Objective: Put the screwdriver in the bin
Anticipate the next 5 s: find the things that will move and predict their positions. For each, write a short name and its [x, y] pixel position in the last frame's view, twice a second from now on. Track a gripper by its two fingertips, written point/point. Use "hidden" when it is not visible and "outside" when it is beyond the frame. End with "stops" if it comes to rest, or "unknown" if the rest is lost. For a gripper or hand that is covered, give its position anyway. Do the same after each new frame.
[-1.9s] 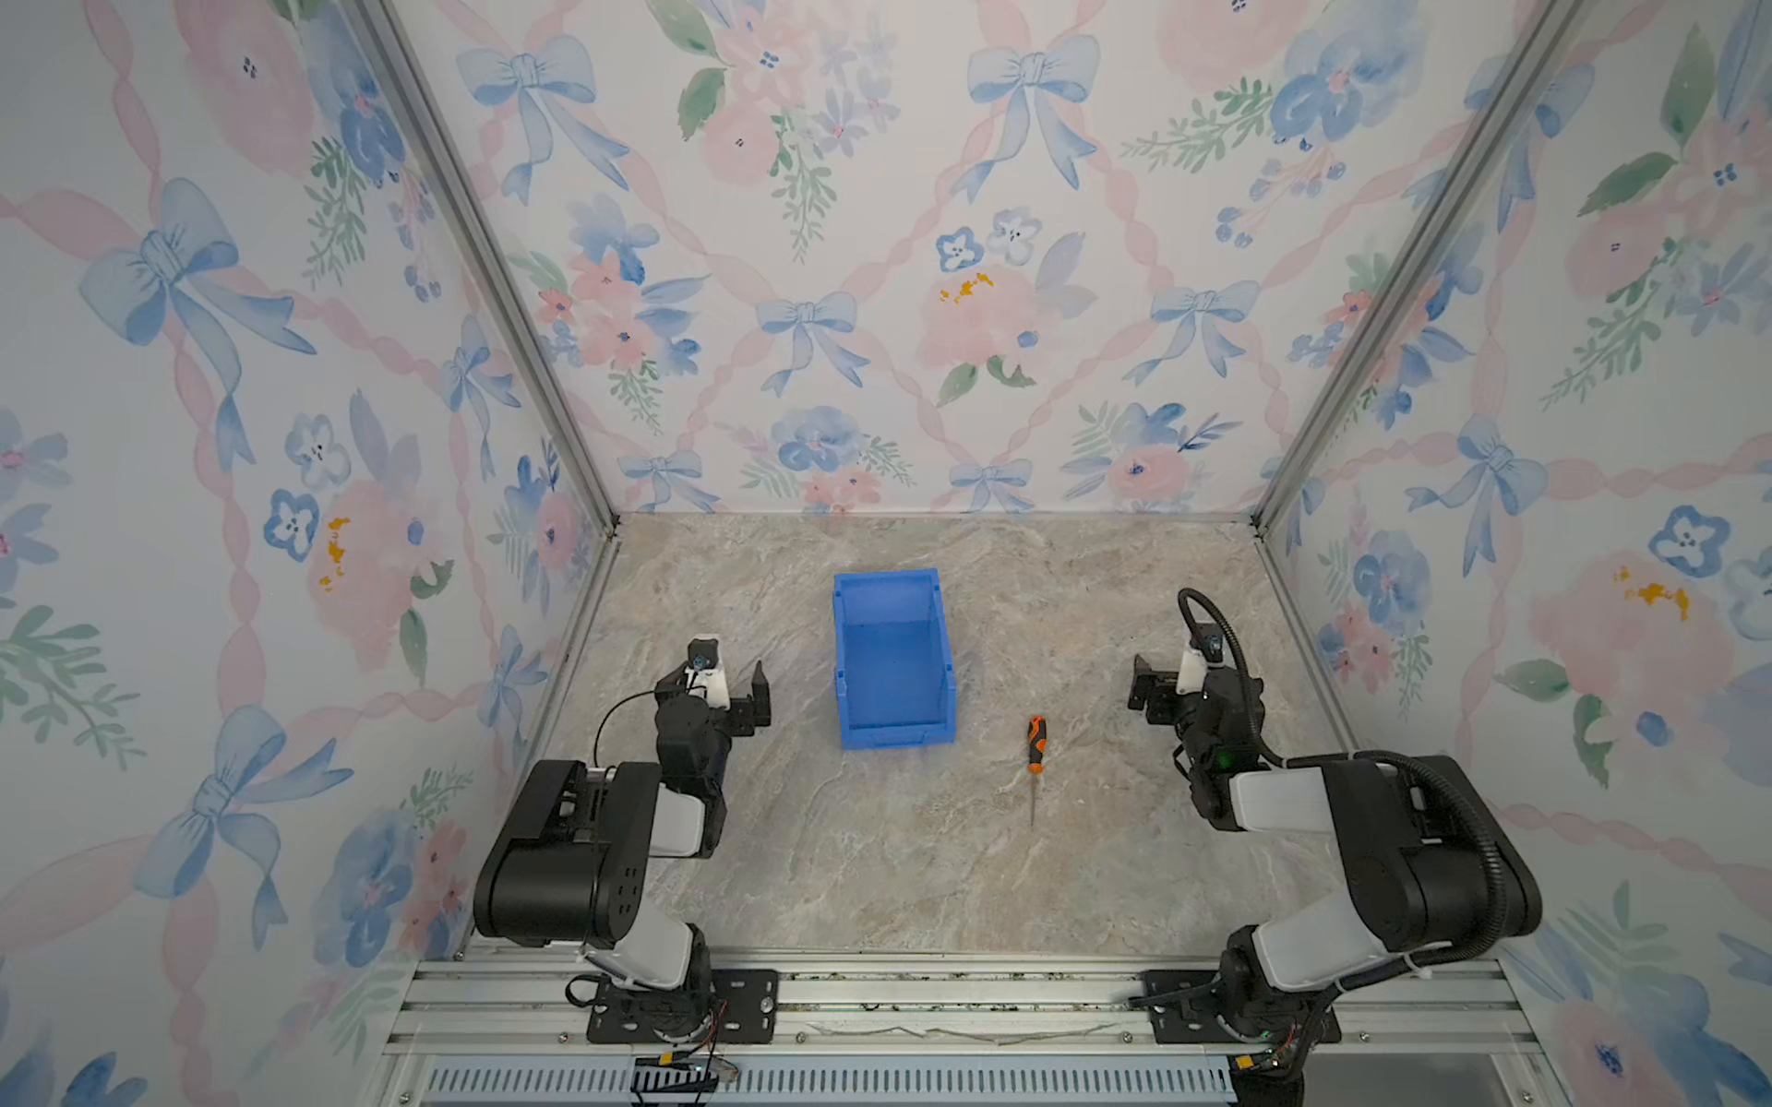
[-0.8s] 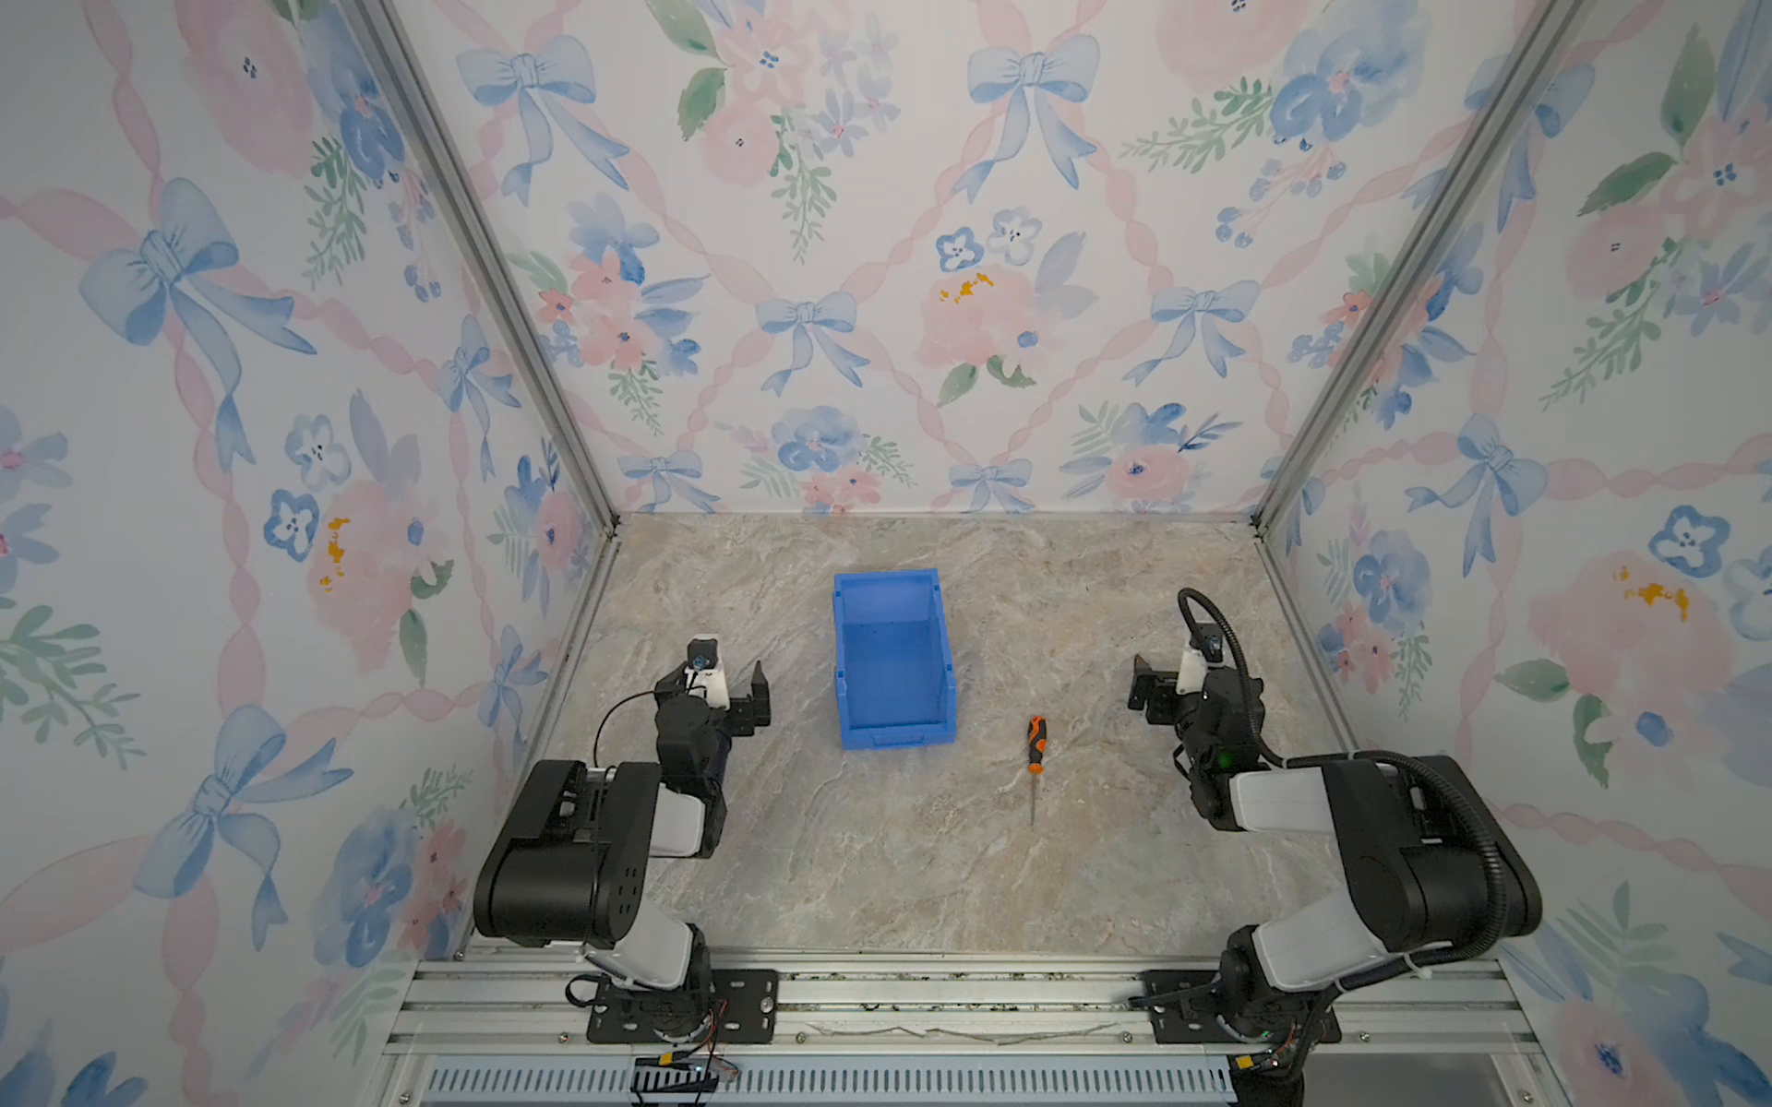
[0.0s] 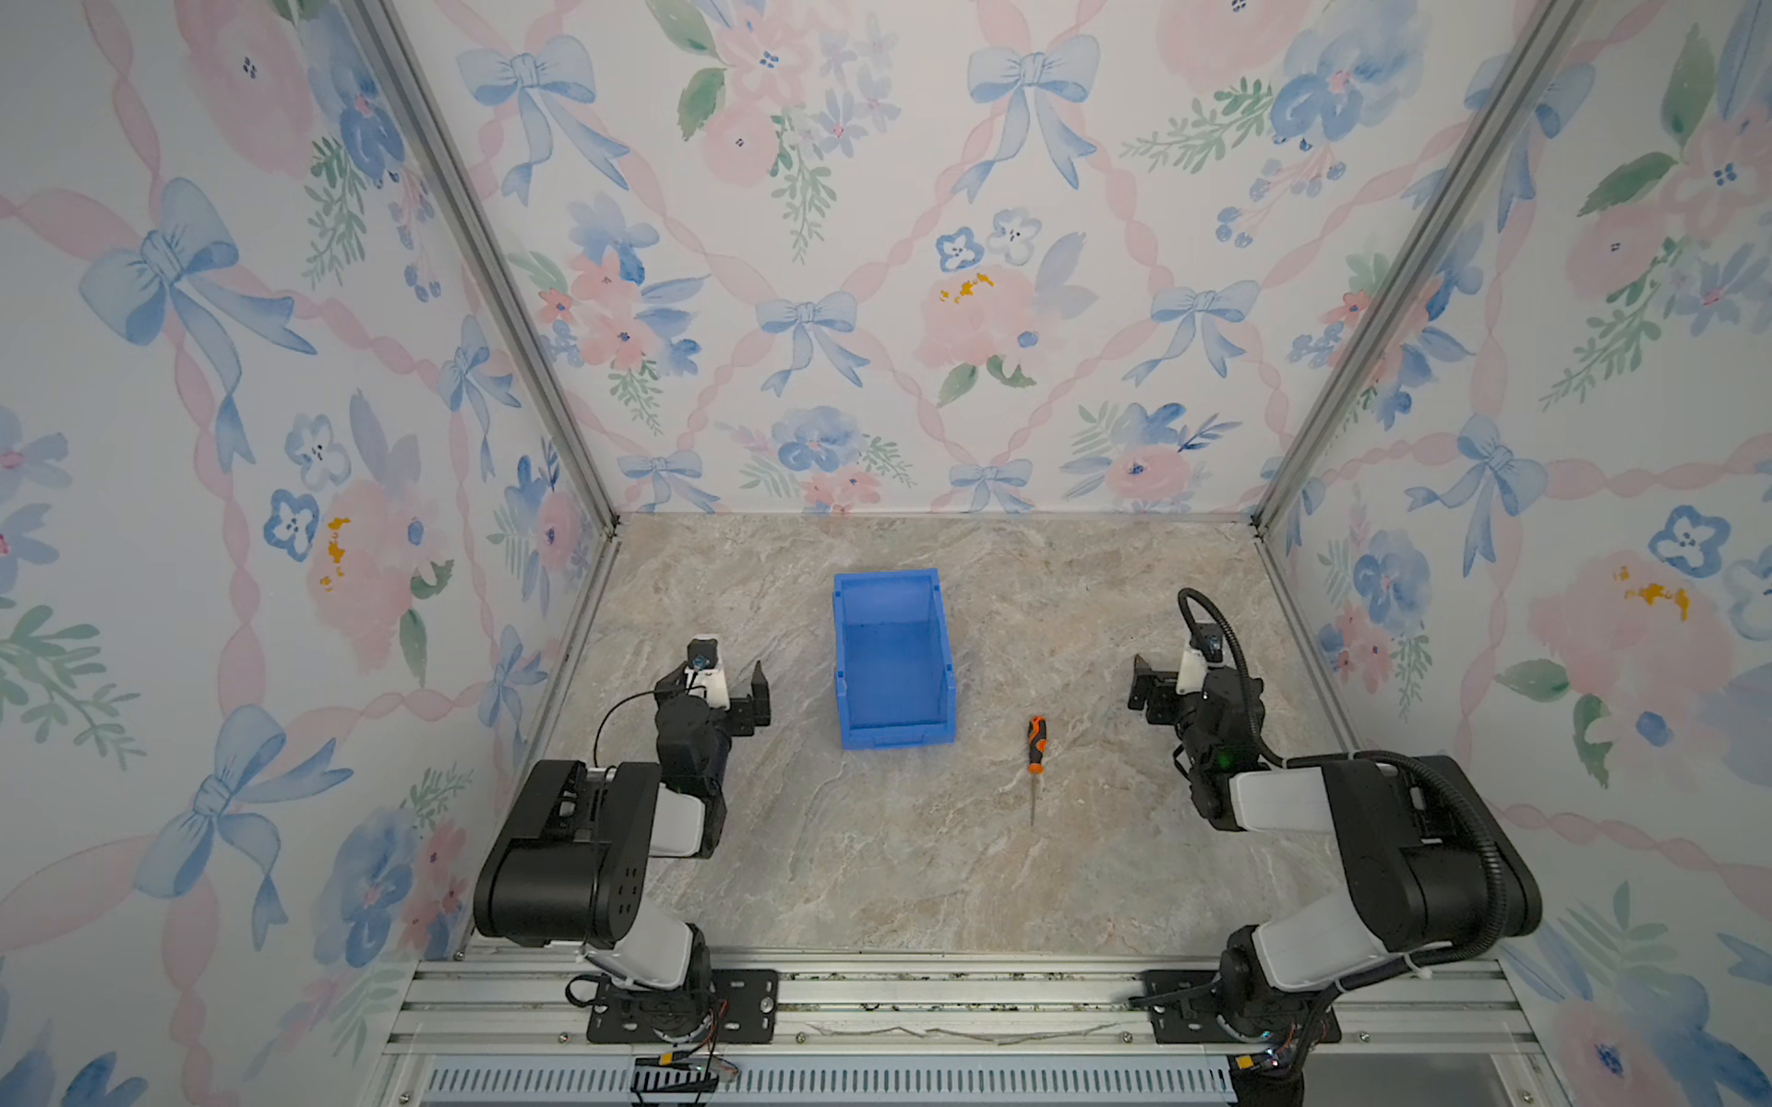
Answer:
orange and black screwdriver: [1036, 761] [1036, 761] [1036, 761] [1036, 761] [1036, 761] [1036, 761] [1036, 761] [1039, 761] [1043, 759] [1027, 721] [964, 662]
left gripper: [687, 661]/[759, 661] [687, 661]/[759, 661] [682, 658]/[754, 656] [683, 653]/[755, 651] [695, 656]/[767, 653] [714, 667]/[784, 664] stops
right gripper: [1138, 656]/[1210, 656] [1138, 656]/[1210, 656] [1145, 651]/[1217, 651] [1139, 634]/[1211, 636] [1105, 650]/[1174, 656] [1019, 720]/[1080, 725] [1015, 737]/[1070, 741] [1023, 744]/[1058, 746] [1030, 743]/[1052, 743] [1015, 702]/[1038, 702] [953, 643]/[975, 643]

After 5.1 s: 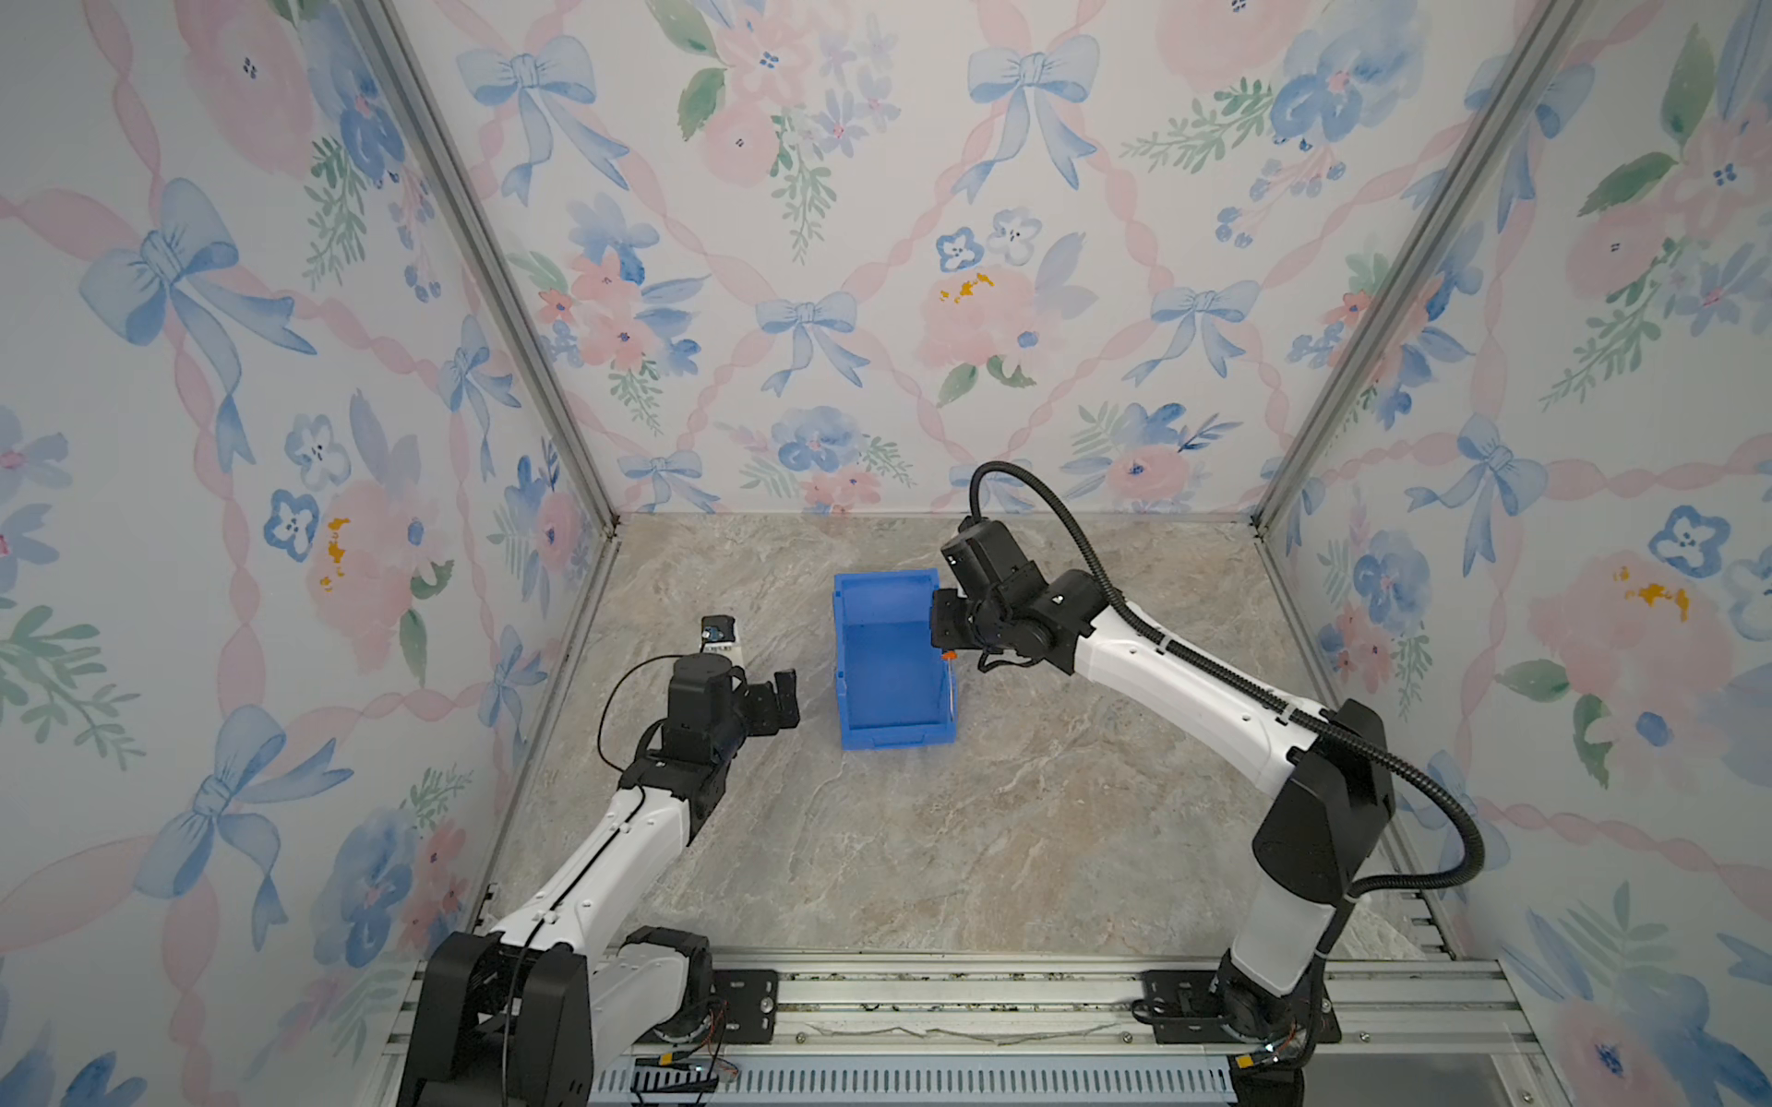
orange and black screwdriver: [950, 650] [889, 642] [886, 659] [886, 676] stops
left gripper: [720, 675]/[792, 673] [723, 675]/[795, 673] [727, 675]/[799, 673] [732, 675]/[804, 673] [736, 675]/[808, 672] [734, 673]/[806, 670] [732, 673]/[803, 670] [729, 675]/[801, 672] [704, 697]/[778, 695] [673, 736]/[753, 733] [650, 727]/[728, 719]
right gripper: [939, 631]/[961, 631] [878, 623]/[900, 623] [875, 640]/[897, 640] [875, 660]/[897, 660] [872, 664]/[895, 664] [865, 660]/[908, 660] [875, 650]/[933, 650] [978, 679]/[1045, 679] [1151, 704]/[1227, 706] [1172, 742]/[1250, 742] [1148, 719]/[1224, 719]

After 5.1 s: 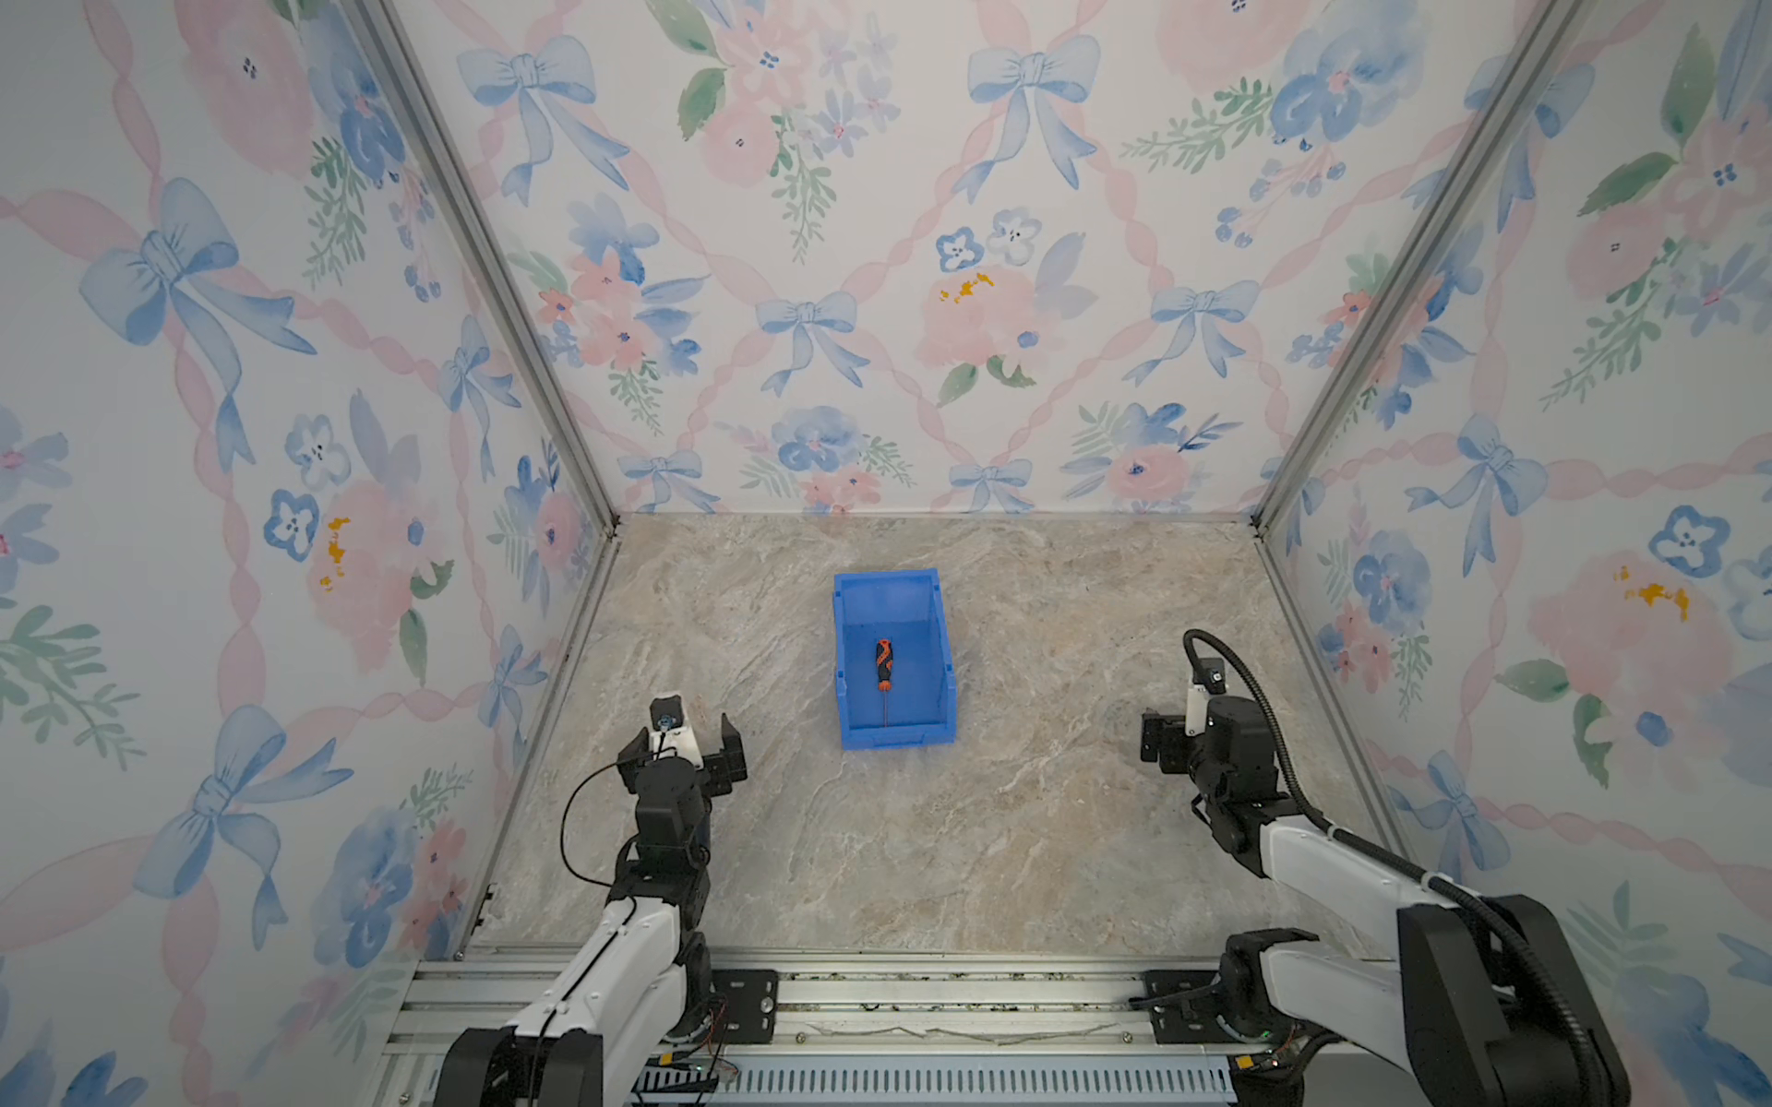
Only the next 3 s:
left gripper: [645, 722]/[723, 714] [670, 684]/[745, 681] [681, 670]/[756, 667] stops
right gripper: [1143, 711]/[1218, 711] [1135, 670]/[1207, 670] stops

